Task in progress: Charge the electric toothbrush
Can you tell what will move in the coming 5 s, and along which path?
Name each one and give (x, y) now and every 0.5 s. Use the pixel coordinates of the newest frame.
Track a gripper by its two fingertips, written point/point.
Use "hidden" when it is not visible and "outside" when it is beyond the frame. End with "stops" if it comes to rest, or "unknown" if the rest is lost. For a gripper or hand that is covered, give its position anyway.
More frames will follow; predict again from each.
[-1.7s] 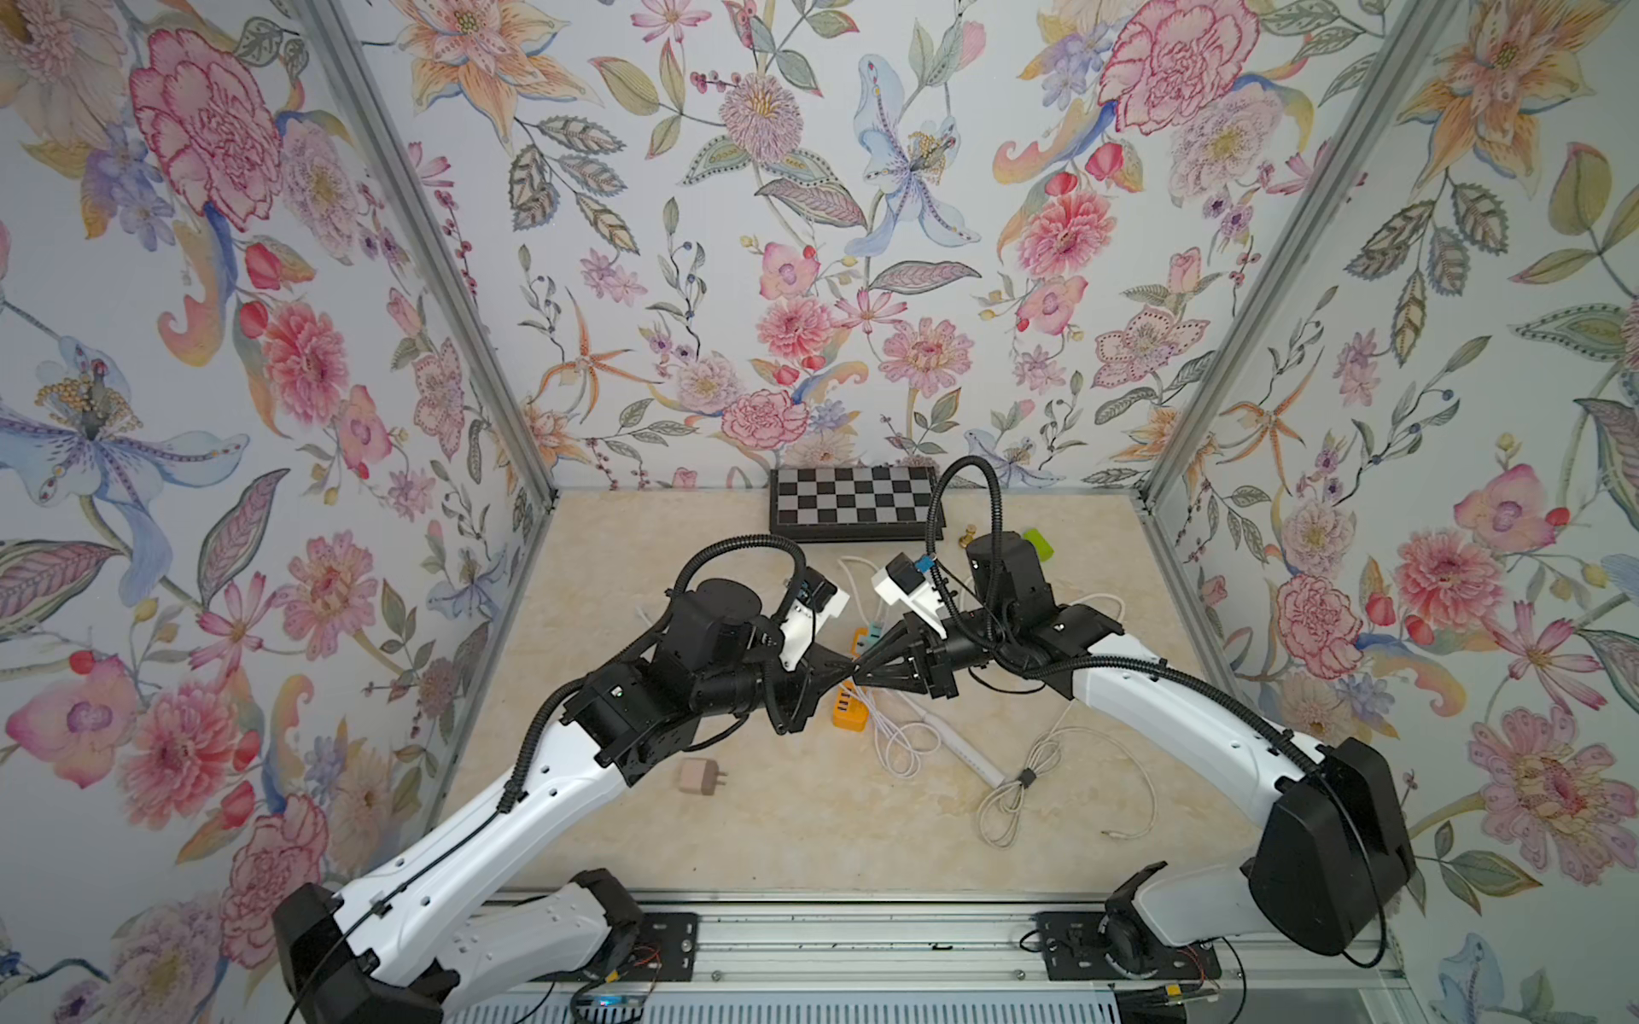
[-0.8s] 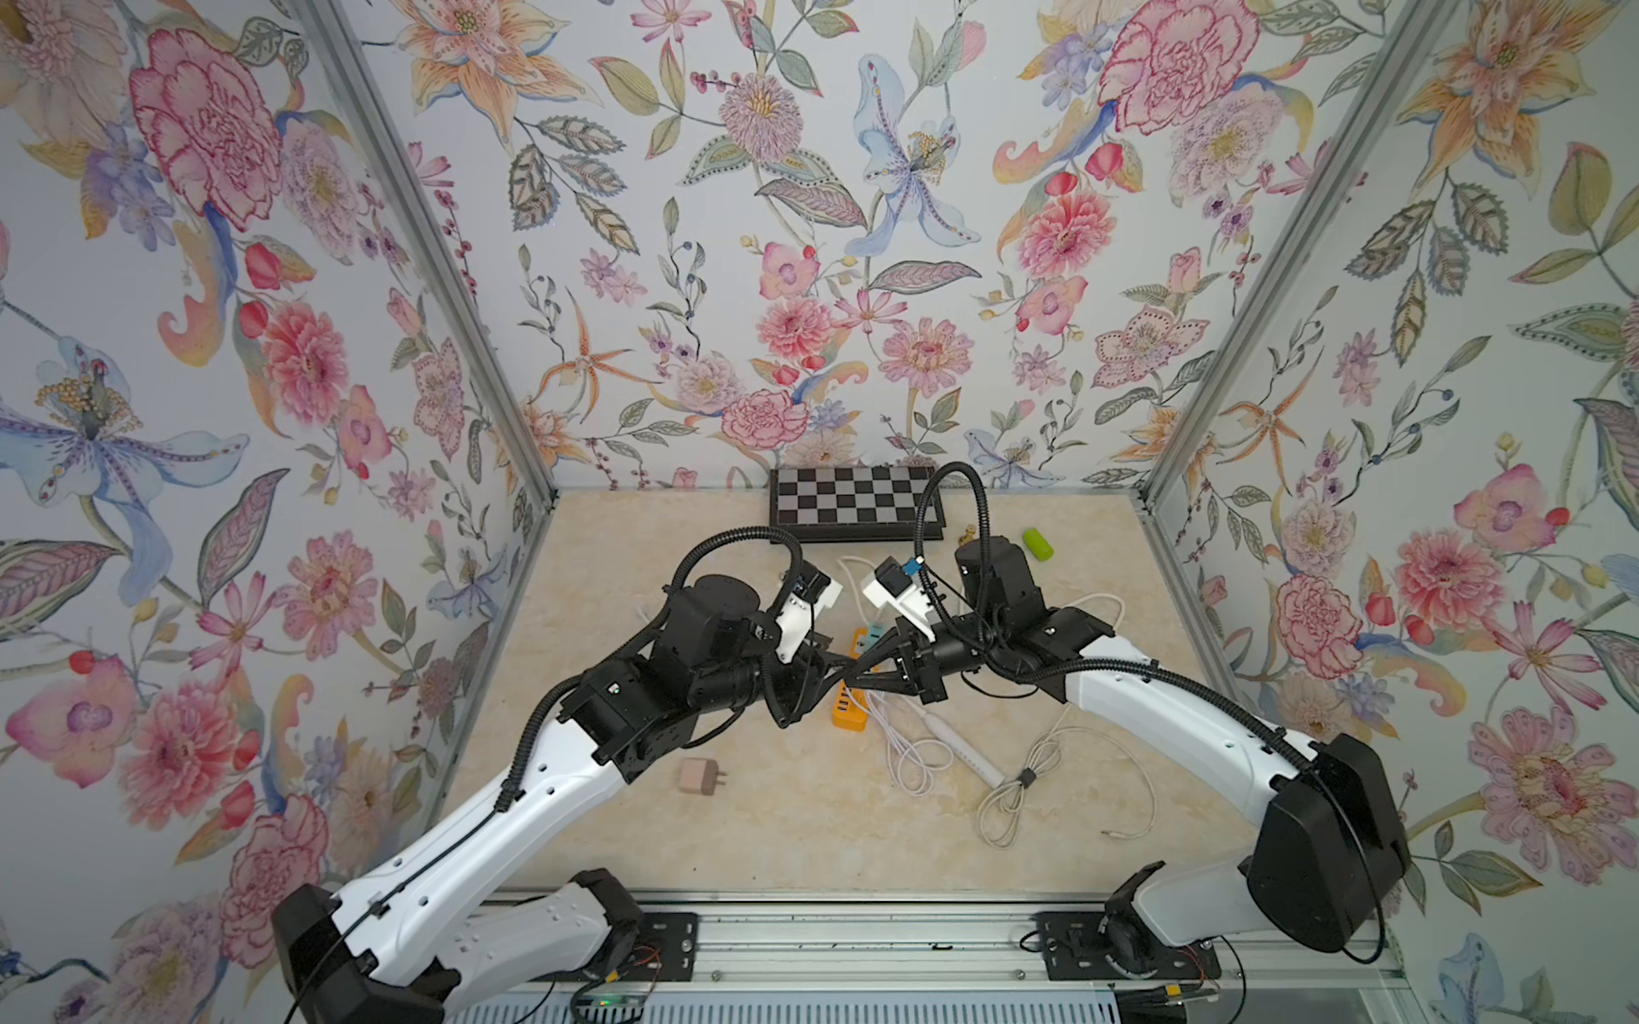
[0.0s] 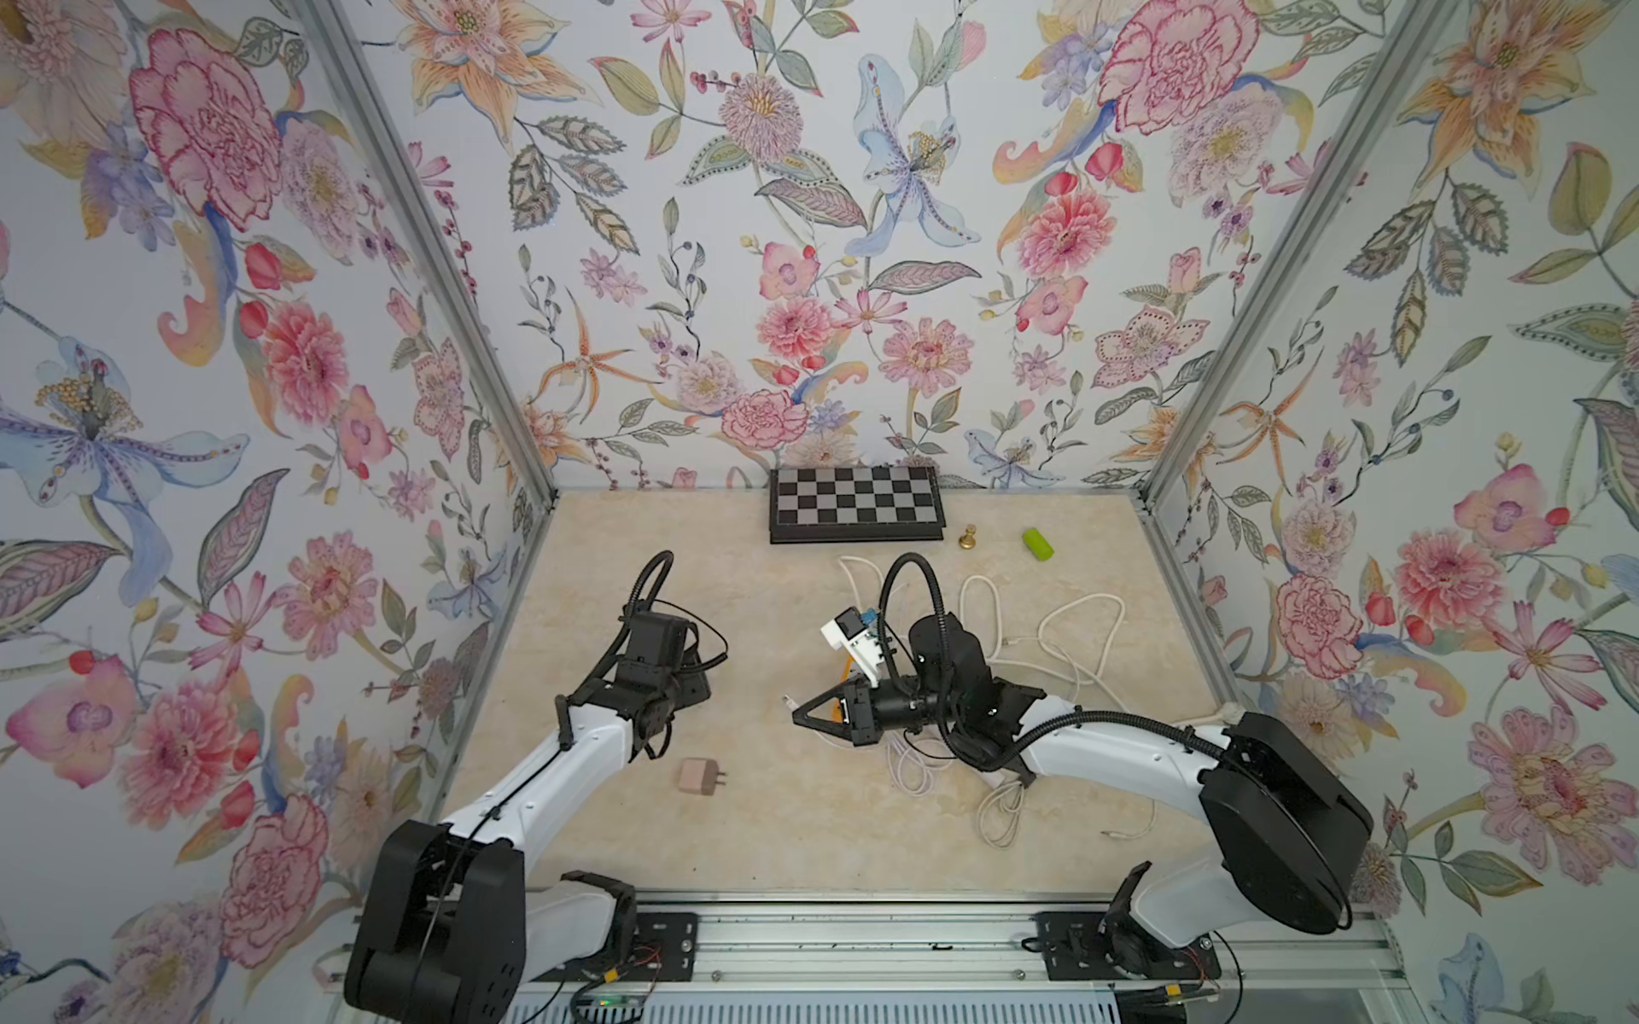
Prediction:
pale pink charging cable: (909, 755) (909, 755) (909, 754) (901, 751) (870, 745) (832, 737) stops
robot's left gripper: (655, 684)/(695, 669) (672, 681)/(701, 669) (683, 682)/(696, 675) (705, 592)/(716, 586) (764, 561)/(769, 557) stops
robot's right gripper: (794, 717)/(796, 716) (792, 717)/(793, 716) (792, 717)/(793, 716) (789, 706)/(790, 705) (775, 665)/(775, 665) (770, 634)/(770, 633) (768, 626)/(767, 625) stops

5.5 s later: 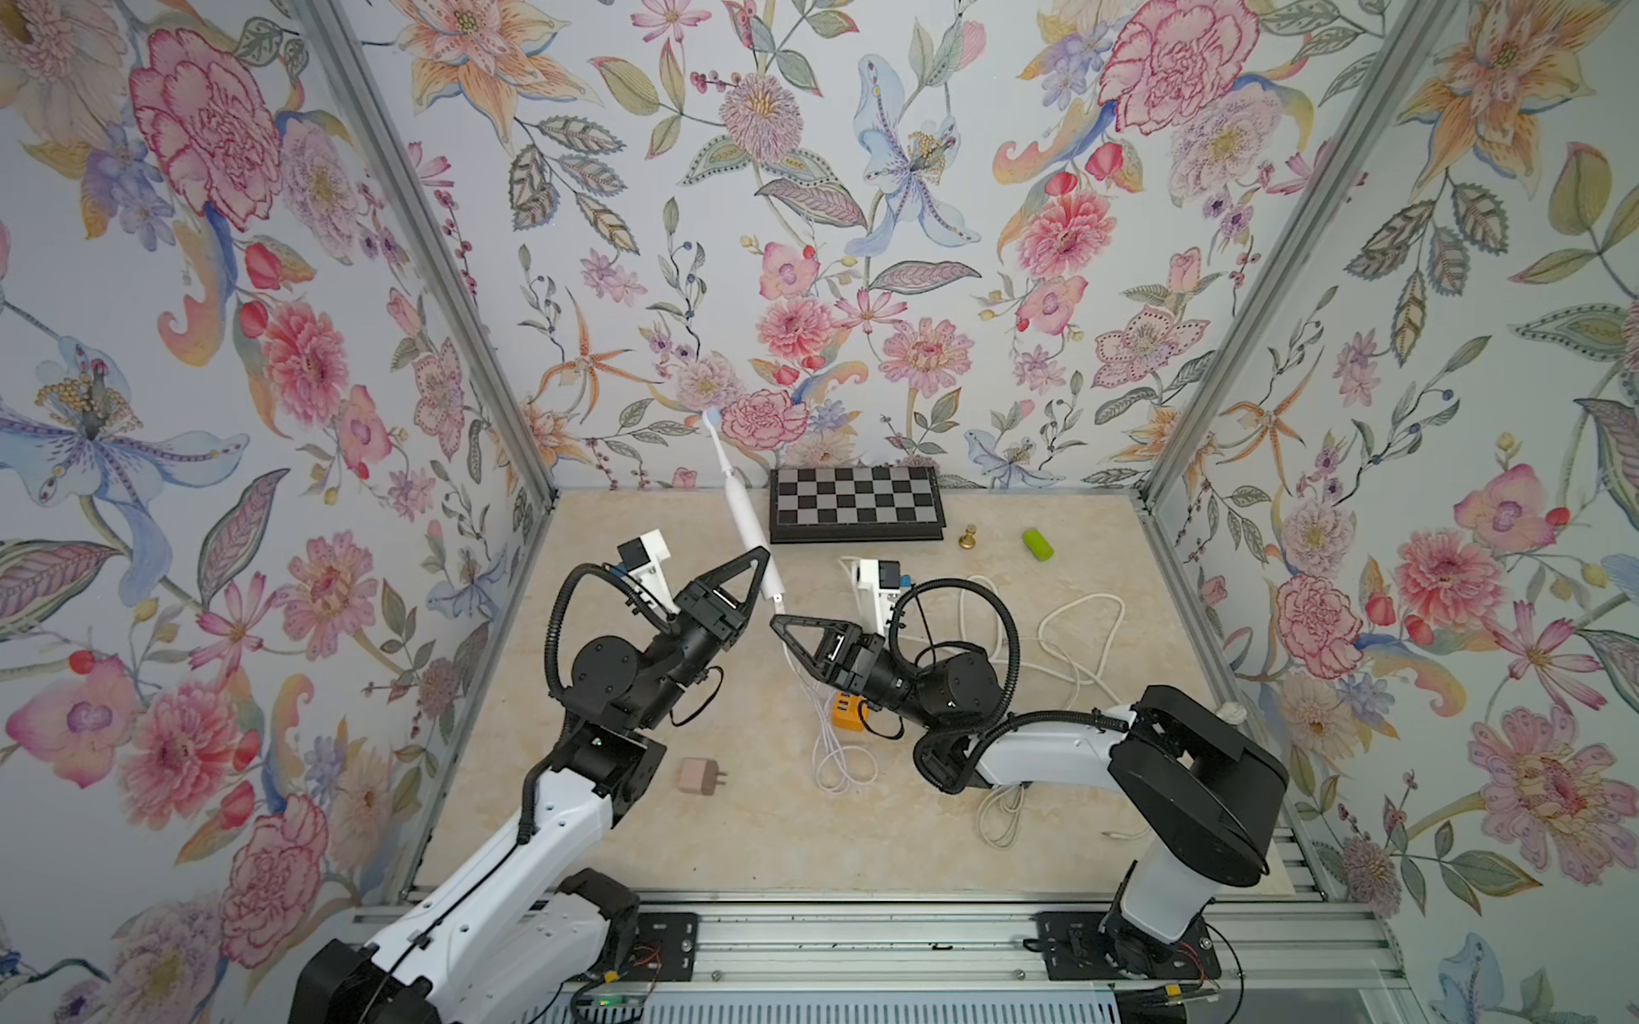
white electric toothbrush: (748, 512) (745, 511) (745, 503) (750, 495) (763, 486) (779, 474) (751, 431) (721, 546) (712, 609) stops
pale pink charging cable: (832, 737) (832, 737) (829, 734) (828, 733) (830, 735) (827, 731) (798, 694) (795, 681) stops
robot's left gripper: (767, 558)/(768, 553) (764, 555)/(765, 550) (762, 547)/(764, 543) (766, 554)/(770, 553) (769, 563)/(773, 563) (786, 531)/(797, 531) (731, 458)/(747, 458) (708, 584)/(722, 584) (715, 630)/(728, 629) (702, 629)/(732, 627) (689, 679)/(729, 668)
robot's right gripper: (776, 619)/(775, 619) (771, 615)/(770, 615) (765, 609)/(764, 609) (770, 615)/(769, 615) (770, 622)/(768, 622) (775, 599)/(774, 598) (784, 640)/(791, 635) (873, 647)/(905, 643) (913, 655)/(950, 656) (910, 666)/(949, 667) (887, 683)/(927, 674)

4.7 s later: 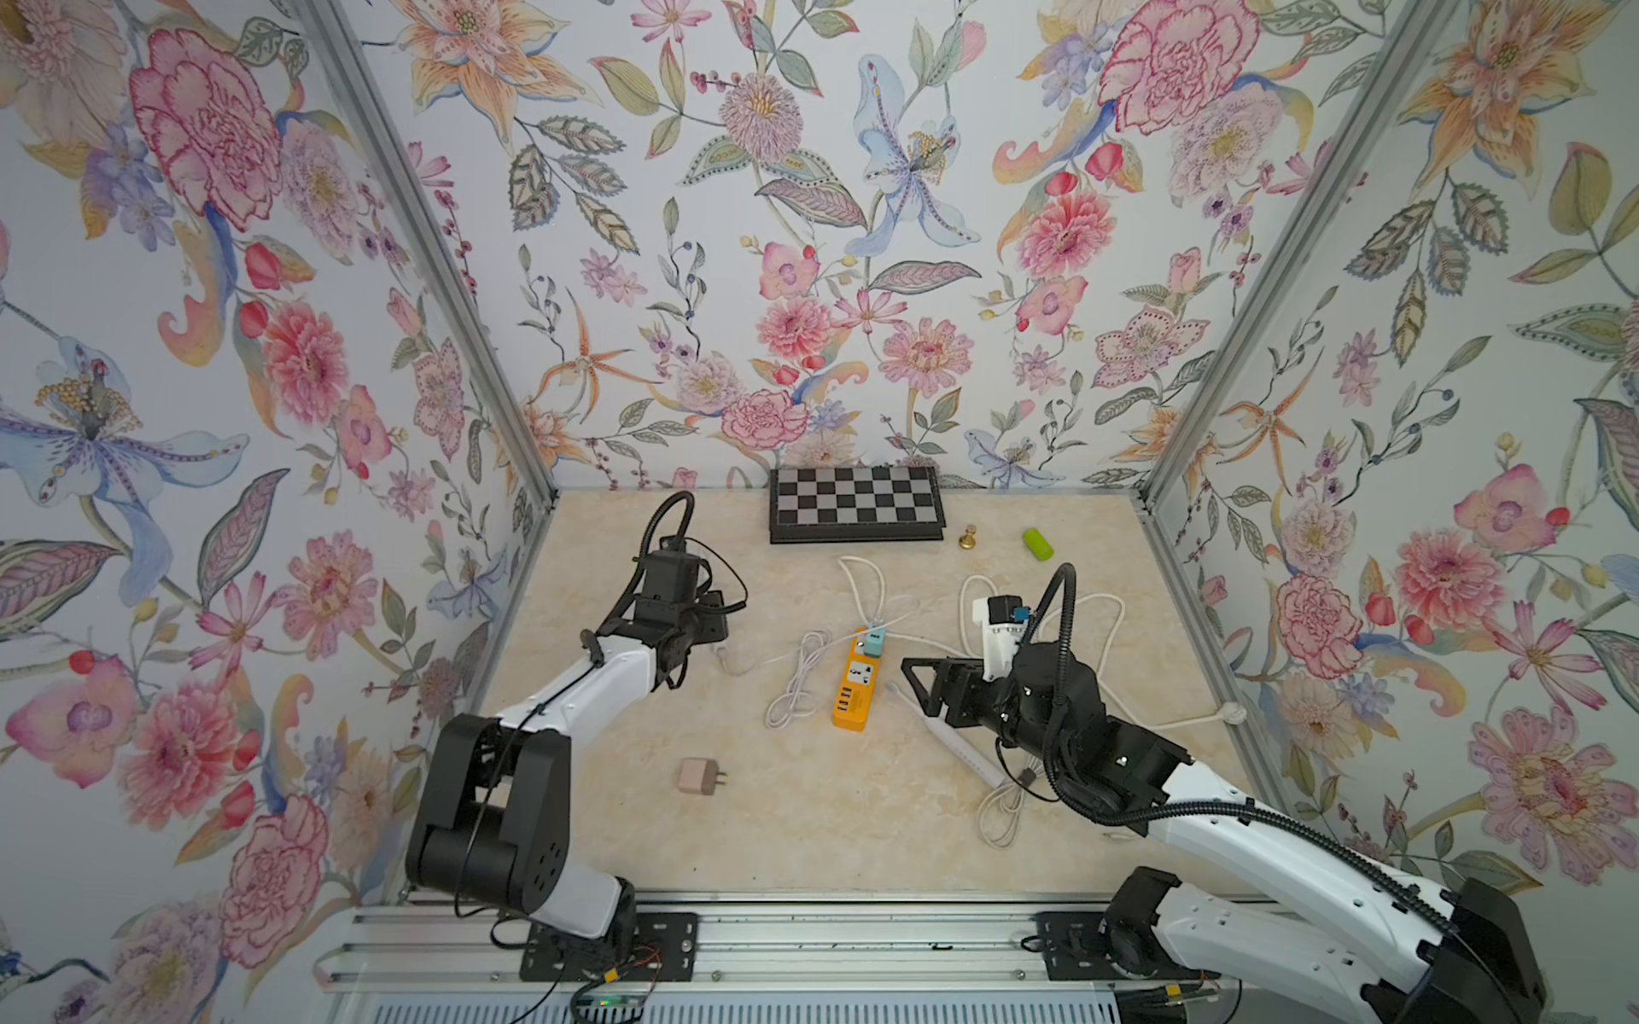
pink plug adapter: (699, 776) (699, 776) hidden hidden hidden hidden hidden (866, 701) (866, 701) (884, 680) hidden
robot's left gripper: (684, 613)/(720, 608) (705, 730)/(744, 716) (704, 811)/(741, 789) (689, 784)/(724, 762) (697, 771)/(724, 762) (731, 720)/(759, 718) (857, 676)/(876, 697) (885, 687)/(898, 715) (883, 691)/(896, 719) (838, 671)/(877, 723) (770, 680)/(829, 707)
robot's right gripper: (904, 663)/(944, 664) (869, 712)/(909, 697) (842, 737)/(888, 705) (838, 732)/(883, 700) (843, 720)/(888, 697) (873, 695)/(913, 687) (878, 703)/(913, 711) (875, 698)/(899, 707) (871, 697)/(882, 700) (884, 678)/(897, 681) (875, 663)/(892, 668)

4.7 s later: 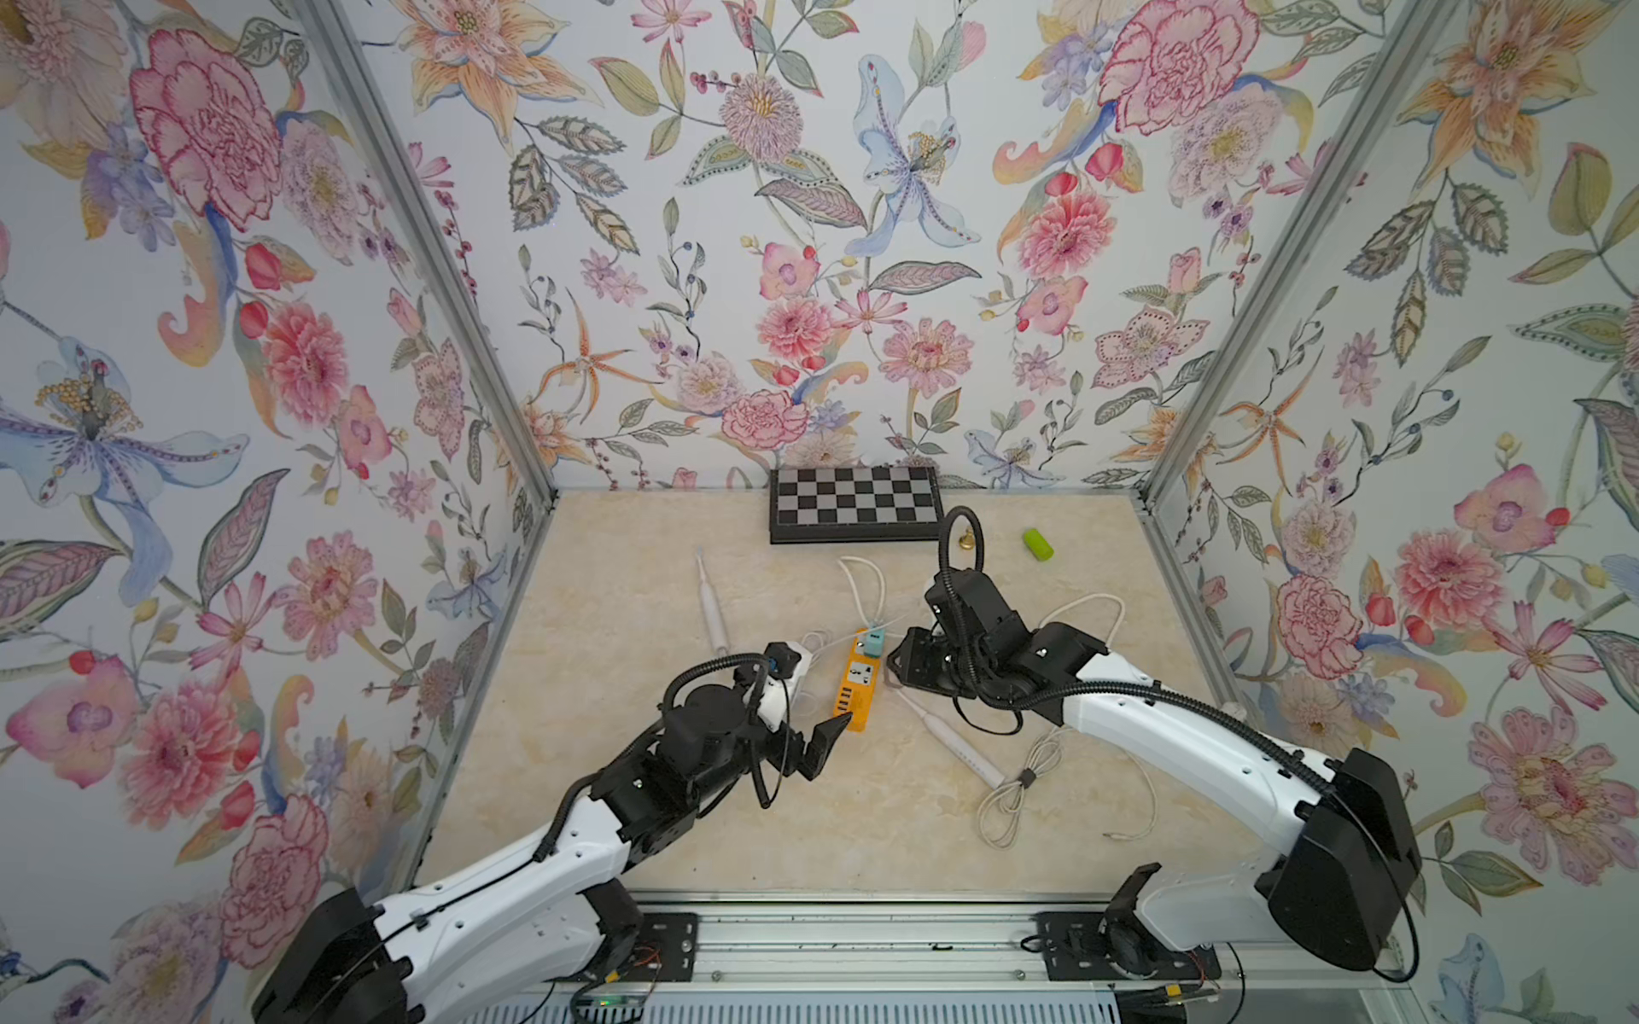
pink plug adapter: (896, 666) hidden hidden hidden hidden hidden hidden hidden (850, 660) hidden hidden
robot's left gripper: (796, 672)/(850, 715) (755, 683)/(816, 703) (747, 688)/(808, 703) (744, 692)/(804, 707) (741, 694)/(801, 708) (736, 696)/(796, 709) (735, 697)/(794, 709) (753, 674)/(814, 690) (808, 673)/(865, 697) (851, 670)/(909, 697) (857, 665)/(915, 692)
robot's right gripper: (889, 661)/(905, 665) (864, 658)/(881, 664) (863, 659)/(879, 665) (863, 657)/(880, 664) (858, 660)/(875, 666) (851, 660)/(868, 664) (843, 664)/(870, 670) (840, 652)/(882, 660) (1029, 707)/(1077, 730) (1054, 721)/(1084, 744) (1062, 695)/(1082, 708)

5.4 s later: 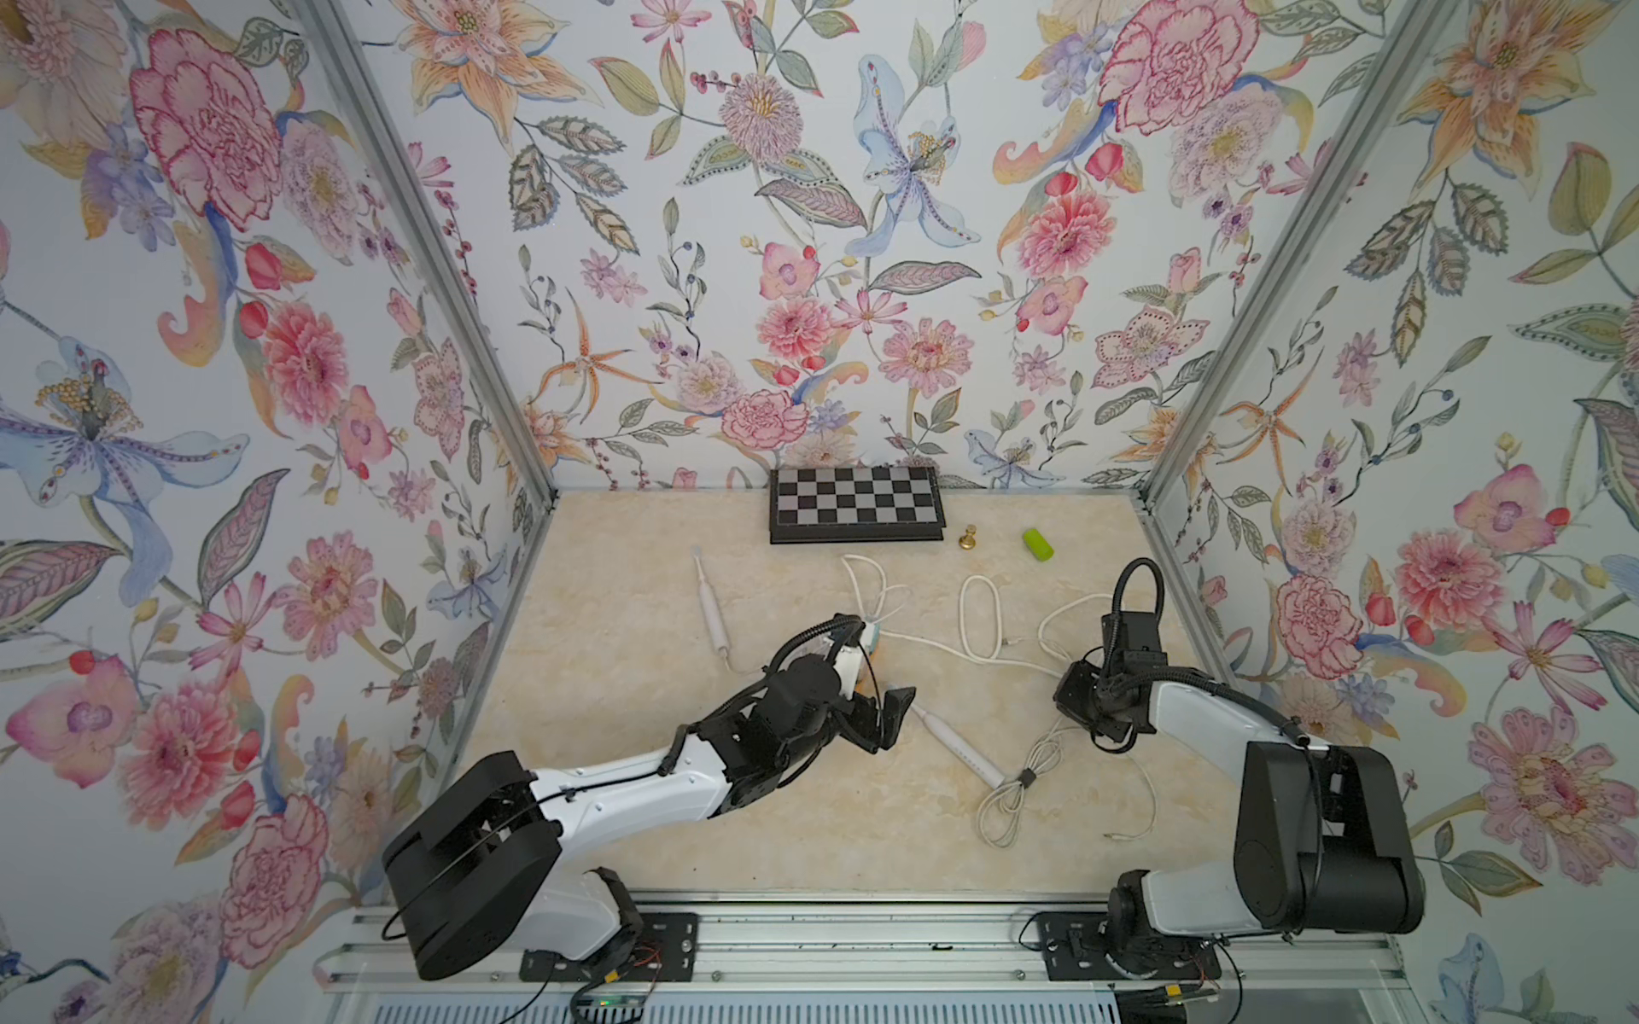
white bundled USB cable: (1029, 781) (1033, 770) (1026, 710) (1000, 660) (970, 662) (963, 673) stops
robot's left gripper: (856, 665)/(914, 692) (854, 667)/(911, 694) (840, 652)/(900, 680) (846, 629)/(893, 655) (838, 590)/(880, 625) (837, 597)/(869, 633) (843, 596)/(866, 622) (833, 595)/(857, 621) (843, 596)/(865, 619) (851, 599)/(863, 610) (854, 599)/(860, 605)
robot's right gripper: (1059, 701)/(1071, 710) (1067, 683)/(1069, 684) (1060, 622)/(1061, 622) (1027, 595)/(1028, 595) (993, 605)/(994, 605) (974, 623)/(975, 623) stops

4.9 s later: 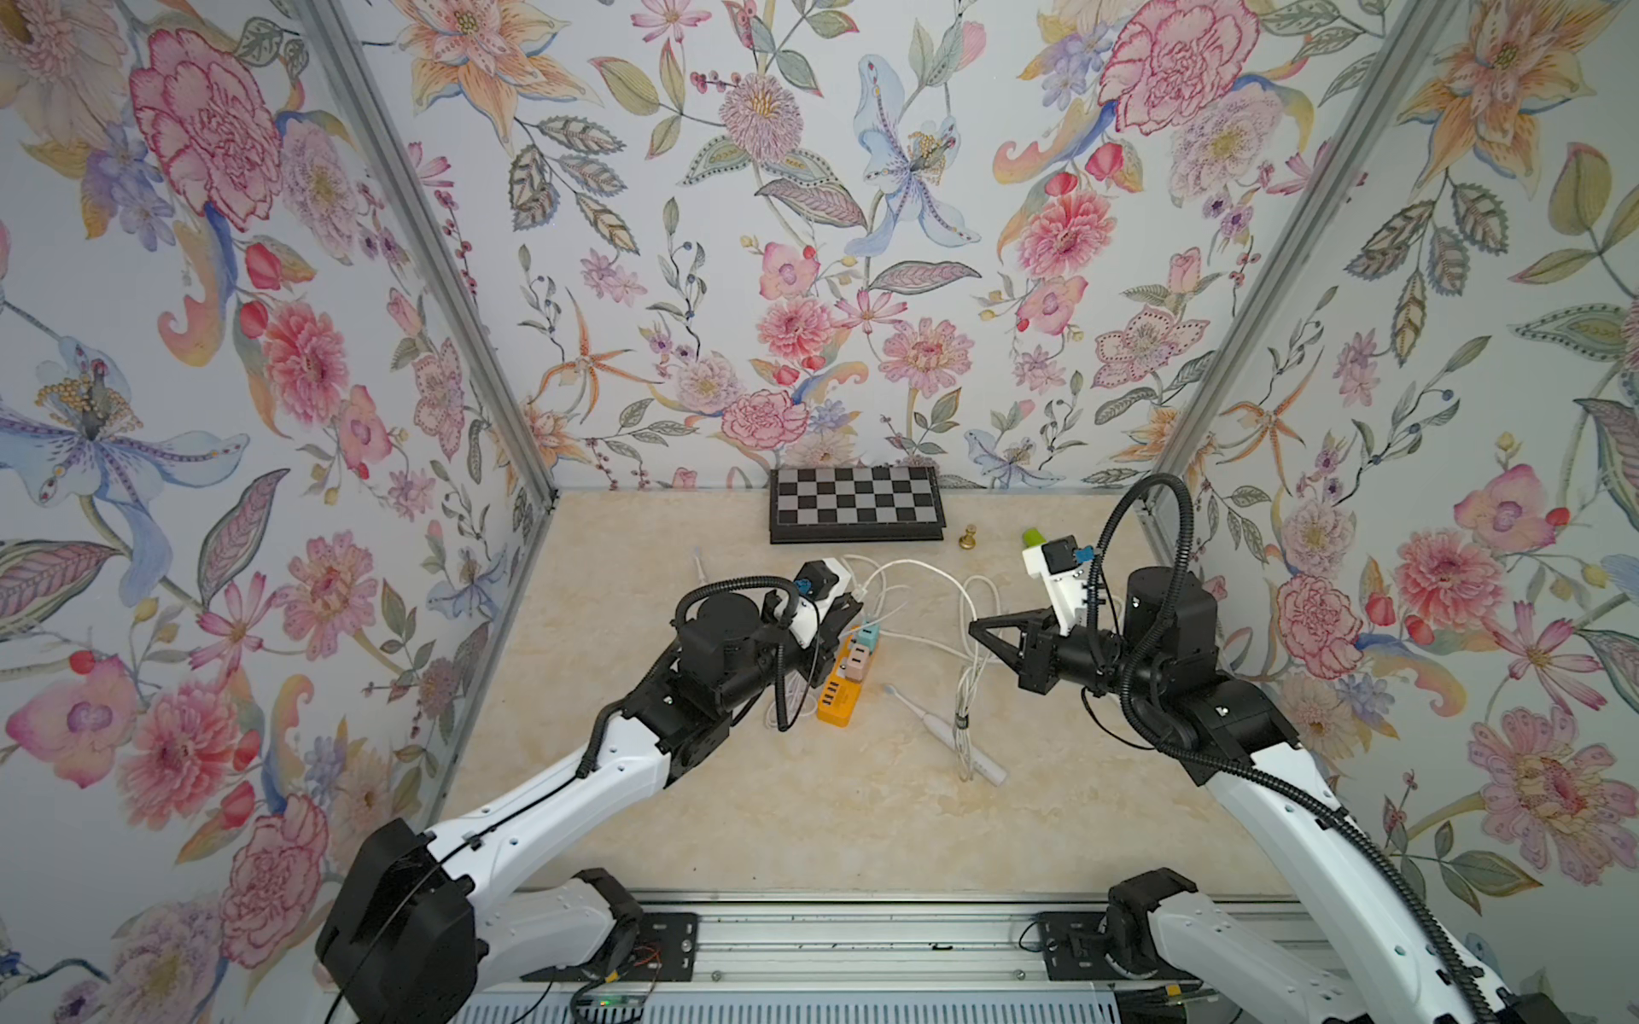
white bundled USB cable: (960, 678) (920, 676) (911, 682) (914, 687) (916, 690) (914, 696) (912, 722) stops
robot's left gripper: (855, 599)/(861, 605) (849, 592)/(855, 598) (864, 607)/(870, 614) (867, 609)/(873, 615) (862, 600)/(882, 621) (791, 646)/(850, 678) (770, 677)/(831, 696) stops
robot's right gripper: (971, 627)/(972, 626) (958, 620)/(981, 613) (874, 615)/(896, 616) (871, 583)/(879, 583) (875, 583)/(877, 584) (865, 606)/(867, 604) (845, 653)/(847, 651) (854, 641)/(855, 638) (846, 645)/(848, 642) stops

